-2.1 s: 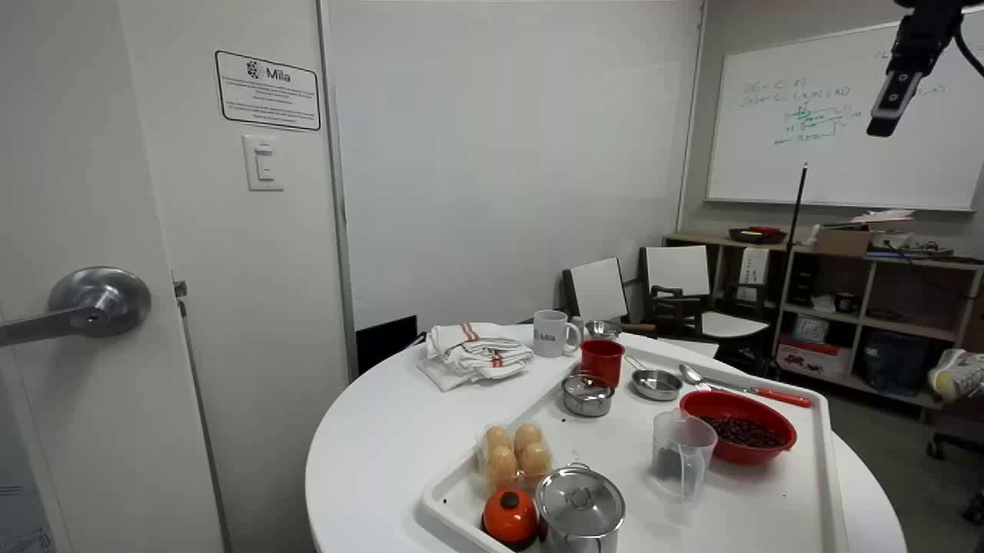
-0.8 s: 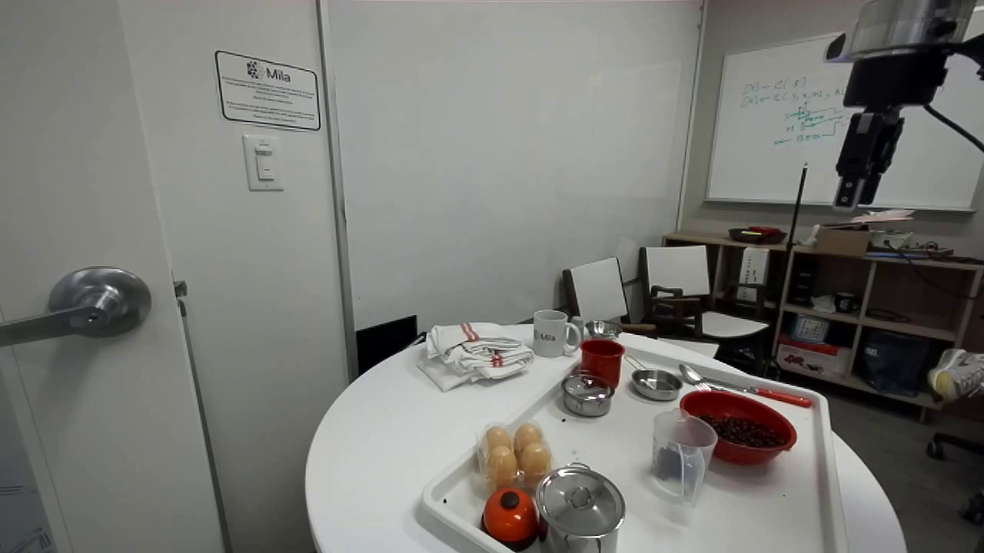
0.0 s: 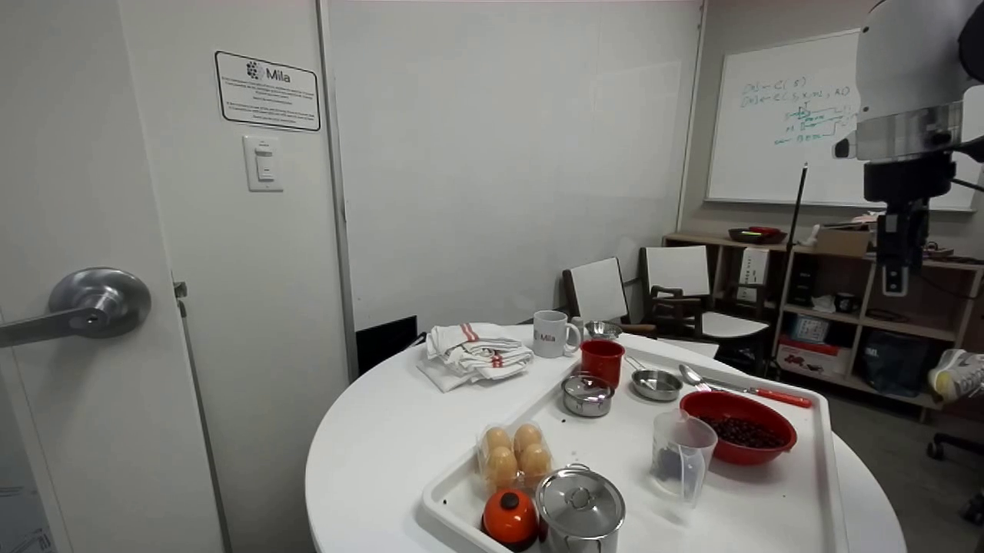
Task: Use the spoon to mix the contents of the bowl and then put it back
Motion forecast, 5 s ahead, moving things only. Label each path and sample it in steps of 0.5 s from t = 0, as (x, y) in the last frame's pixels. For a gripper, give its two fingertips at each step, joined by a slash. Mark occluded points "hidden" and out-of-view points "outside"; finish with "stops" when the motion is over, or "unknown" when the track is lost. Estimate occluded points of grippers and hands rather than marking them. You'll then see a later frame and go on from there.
gripper: (909, 272)/(894, 293) (897, 276)/(876, 297) (810, 293)/(780, 314) (811, 321)/(783, 344) (837, 340)/(810, 364) (826, 350)/(791, 370) (799, 359)/(765, 381) (771, 371)/(741, 397) (771, 367)/(751, 393) (779, 380)/(766, 406) (784, 396)/(759, 414)

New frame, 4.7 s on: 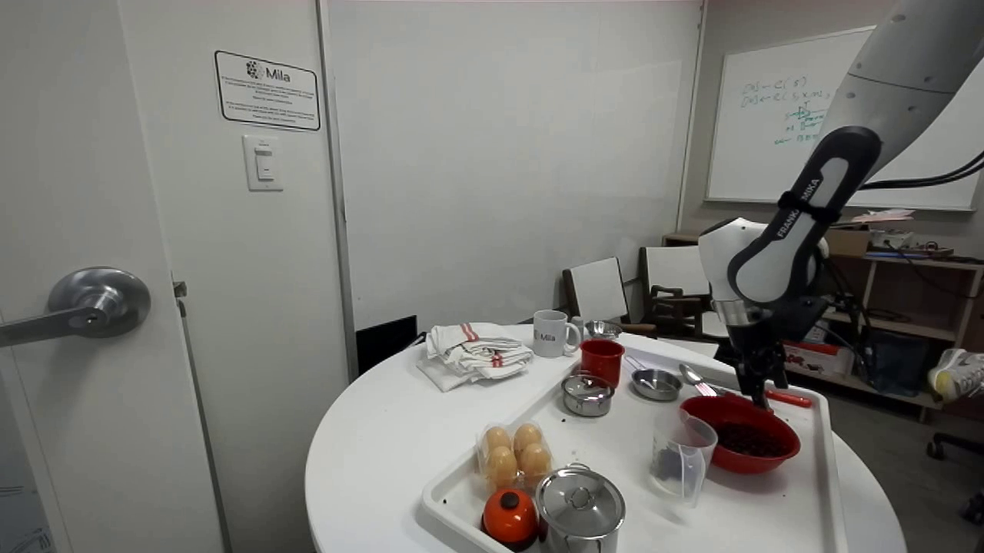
red-handled spoon: (729, 392) (729, 392) (729, 392) (728, 391) (724, 378) (722, 360) (730, 341) (738, 325) (746, 326) (752, 340) (751, 353)
gripper: (782, 387)/(766, 410) (785, 398)/(757, 416) (782, 407)/(769, 415) (777, 408)/(771, 412) (768, 394)/(762, 398) (774, 366)/(768, 370) (797, 336)/(794, 342) (806, 301)/(806, 308) (808, 280)/(810, 289) (804, 288)/(809, 298) (796, 292)/(802, 301)

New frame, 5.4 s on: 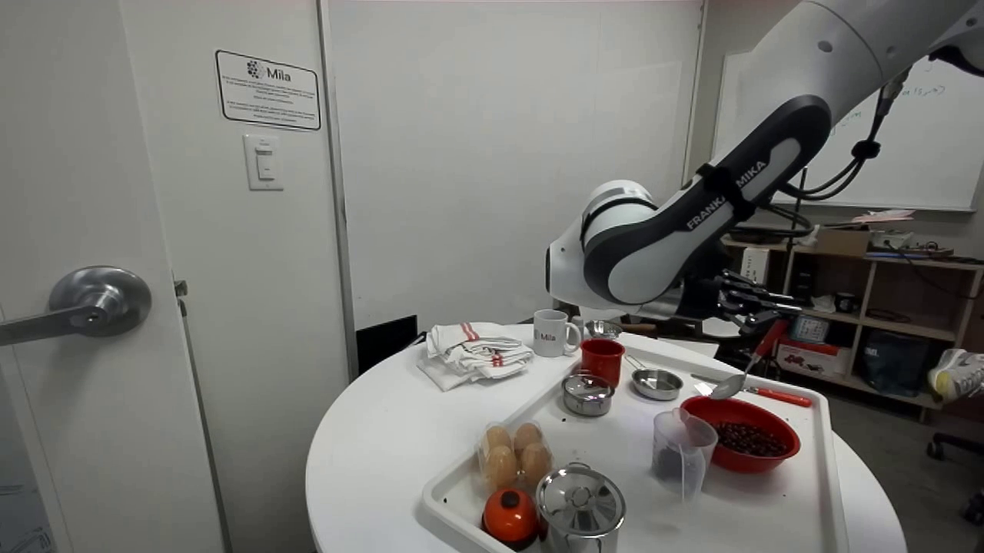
red-handled spoon: (750, 364) (761, 380) (769, 395) (775, 406) (769, 413) (734, 393) (739, 392) (744, 398) (743, 404) (746, 402) (753, 400)
gripper: (792, 303)/(798, 311) (796, 318)/(802, 326) (799, 328)/(806, 335) (807, 339)/(814, 346) (795, 347)/(803, 355) (767, 331)/(772, 338) (777, 332)/(781, 339) (782, 343)/(787, 351) (772, 348)/(778, 356) (784, 347)/(789, 354) (794, 346)/(799, 353)

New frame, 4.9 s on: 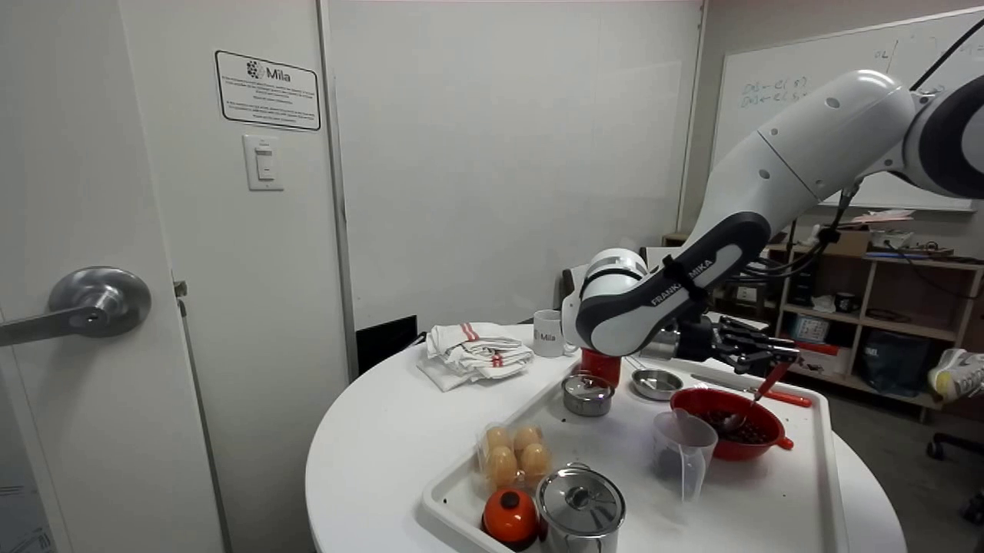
red-handled spoon: (755, 399) (740, 402) (731, 404) (744, 404) (753, 400) (735, 401) (725, 401) (749, 395) (790, 390) (794, 392) (786, 384)
gripper: (796, 346)/(800, 353) (772, 342)/(776, 349) (763, 346)/(769, 354) (785, 349)/(790, 356) (796, 347)/(800, 355) (767, 343)/(771, 351) (760, 346)/(765, 354) (785, 337)/(790, 344) (835, 327)/(839, 334) (834, 324)/(839, 330) (817, 321)/(823, 327)

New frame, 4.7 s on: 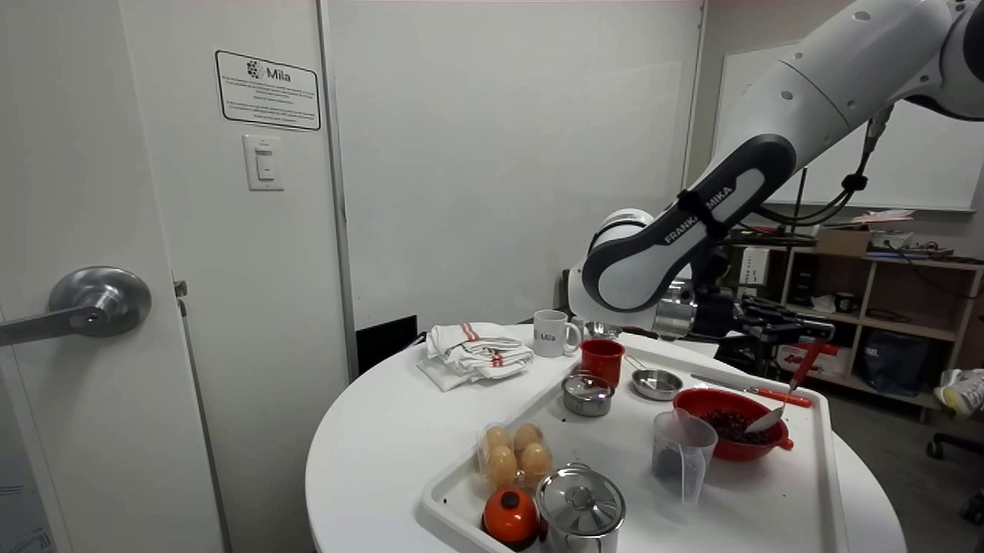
red-handled spoon: (789, 393) (785, 379) (792, 372) (783, 379) (769, 396) (737, 393) (738, 389) (740, 391) (716, 391) (725, 389) (740, 388)
gripper: (828, 324)/(834, 330) (817, 314)/(823, 320) (822, 302)/(828, 309) (809, 309)/(815, 316) (793, 324)/(800, 331) (764, 326)/(771, 333) (771, 334)/(776, 341) (779, 336)/(783, 342) (750, 332)/(755, 338) (758, 327)/(763, 333) (785, 340)/(789, 345)

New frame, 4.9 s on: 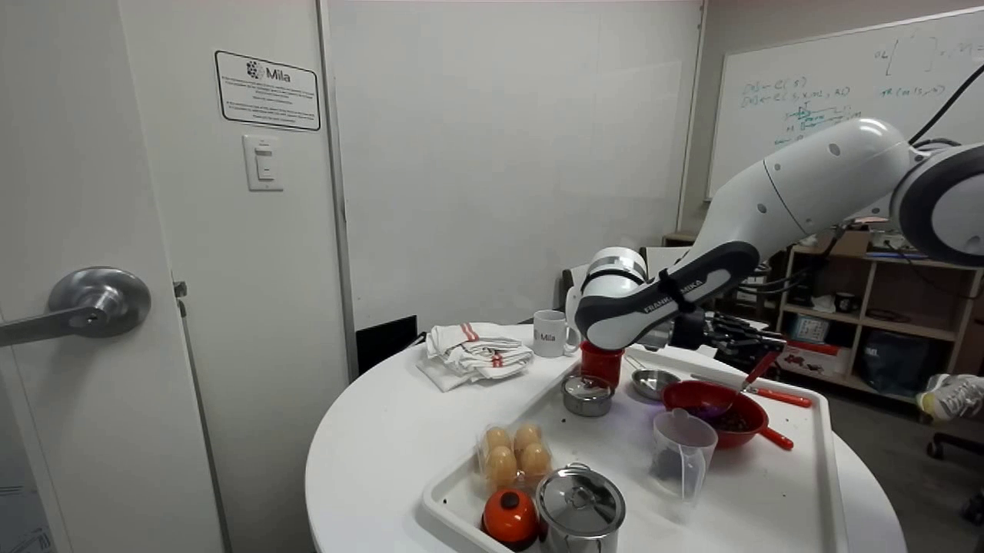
red-handled spoon: (741, 387) (731, 396) (733, 392) (736, 388) (740, 375) (736, 360) (718, 346) (729, 344) (751, 372) (752, 399) (753, 411)
gripper: (785, 339)/(788, 344) (770, 342)/(774, 347) (758, 338)/(762, 343) (770, 335)/(774, 340) (783, 320)/(786, 325) (781, 310)/(782, 316) (760, 312)/(757, 318) (785, 317)/(780, 322) (811, 357)/(806, 363) (811, 398)/(806, 405) (824, 398)/(806, 420)

